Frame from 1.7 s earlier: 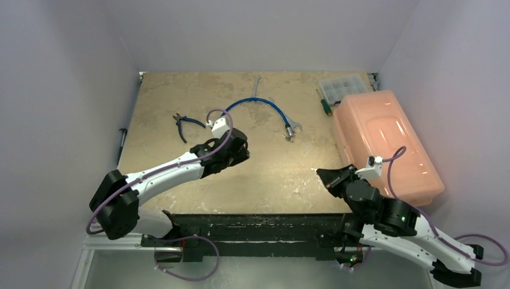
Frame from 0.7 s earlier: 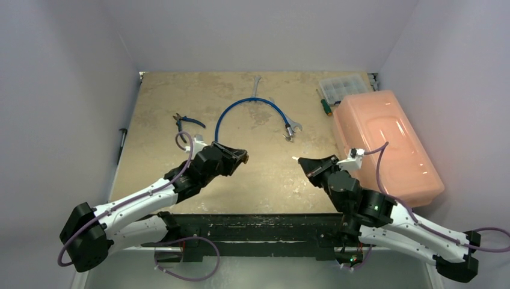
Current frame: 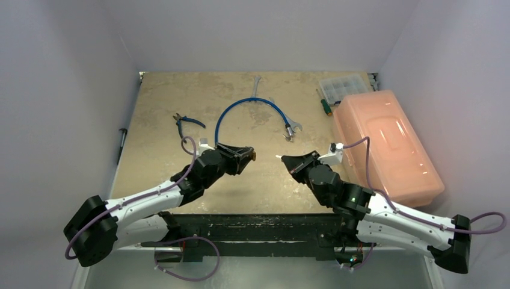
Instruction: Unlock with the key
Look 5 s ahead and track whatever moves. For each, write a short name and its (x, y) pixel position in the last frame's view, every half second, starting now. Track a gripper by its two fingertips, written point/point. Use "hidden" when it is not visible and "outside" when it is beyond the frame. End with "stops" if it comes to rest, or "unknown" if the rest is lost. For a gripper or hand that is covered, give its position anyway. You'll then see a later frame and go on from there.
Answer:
small silver key: (280, 157) (270, 156) (262, 154) (258, 152) (256, 152) (255, 152) (254, 153) (253, 154) (251, 155) stops
robot's left gripper: (251, 155)/(251, 149) (249, 156)/(250, 150) (248, 154)/(248, 147) (247, 155)/(248, 148) (247, 154)/(247, 148) (247, 155)/(247, 148) (246, 156)/(246, 149) (244, 156)/(244, 150) (243, 157)/(243, 150) stops
robot's right gripper: (284, 157)/(284, 157) (274, 158)/(274, 158) (263, 153)/(263, 154) (261, 153)/(261, 153) (259, 153)/(260, 153) (259, 152)/(259, 152) (258, 153)/(258, 153) (256, 154)/(256, 154) (254, 155)/(254, 155) stops

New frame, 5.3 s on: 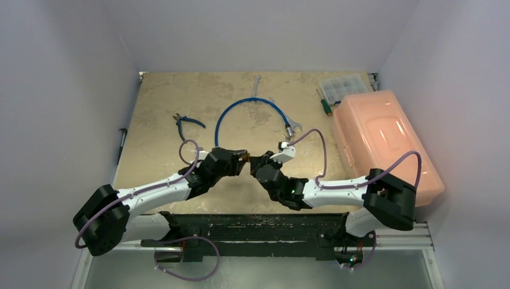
robot's right gripper: (251, 158)/(251, 158) (252, 159)/(252, 159) (246, 157)/(253, 159) (255, 163)/(265, 162) (255, 164)/(261, 163) (256, 160)/(261, 159) (255, 158)/(258, 158) stops

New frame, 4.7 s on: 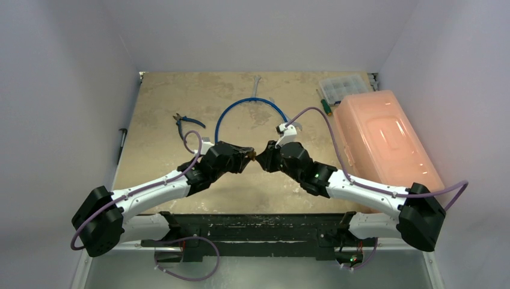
brass padlock: (251, 155) (252, 154) (252, 152) (252, 147) (251, 143) (250, 140) (249, 138) (248, 138) (253, 144) (256, 147) (255, 148)
small silver key: (256, 157) (256, 157) (256, 155) (257, 152) (256, 148) (254, 146) (253, 144) (254, 144) (258, 150) stops
robot's left gripper: (250, 157)/(252, 150) (250, 155)/(252, 149) (250, 152)/(252, 147) (251, 149)/(254, 144) (252, 142)/(255, 138) (250, 140)/(252, 136) (248, 139)/(251, 135) (248, 138)/(250, 134) (252, 145)/(254, 140) (255, 148)/(256, 143) (256, 151)/(258, 145)
robot's right gripper: (257, 156)/(259, 156) (258, 156)/(258, 156) (257, 155)/(257, 155) (259, 153)/(259, 153) (259, 147)/(259, 147) (257, 145)/(257, 145) (256, 144)/(256, 144) (256, 144)/(256, 144) (260, 157)/(268, 153) (261, 156)/(270, 150) (254, 150)/(265, 145)

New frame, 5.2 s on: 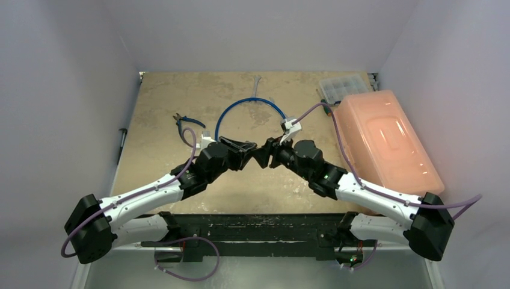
brass padlock: (253, 148) (253, 147) (253, 147) (254, 146) (260, 144) (270, 148) (274, 152) (277, 155) (277, 158) (272, 160) (266, 159)
robot's left gripper: (253, 151)/(255, 145) (252, 151)/(253, 144) (252, 151)/(253, 145) (253, 151)/(254, 145) (253, 146)/(261, 134) (262, 143)/(267, 140) (272, 150)/(274, 149) (274, 151)/(277, 149) (269, 151)/(275, 148) (269, 151)/(275, 148) (233, 147)/(249, 145)
robot's right gripper: (252, 151)/(262, 147) (253, 150)/(263, 146) (253, 148)/(260, 146) (252, 149)/(255, 148) (258, 148)/(261, 147) (270, 153)/(272, 152) (273, 156)/(275, 155) (276, 159)/(278, 158) (276, 161)/(278, 159) (272, 165)/(275, 163) (269, 169)/(271, 168)

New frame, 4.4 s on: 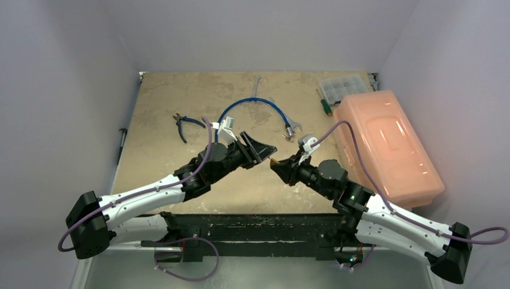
brass padlock: (273, 160) (267, 159) (260, 157) (254, 156) (249, 157) (247, 158) (254, 161) stops
robot's left gripper: (269, 151)/(275, 148) (241, 149)/(256, 146) (183, 152)/(203, 152) (175, 160)/(197, 159) (172, 161)/(194, 160) (172, 161)/(194, 160) (173, 161)/(196, 160) stops
robot's right gripper: (272, 165)/(274, 164) (270, 169)/(272, 168) (265, 167)/(267, 167) (250, 155)/(252, 156) (243, 155)/(246, 157) (238, 148)/(248, 158) (252, 157)/(270, 164) (302, 143)/(320, 146) (322, 150)/(341, 154) (346, 156)/(363, 161) (348, 157)/(365, 162)

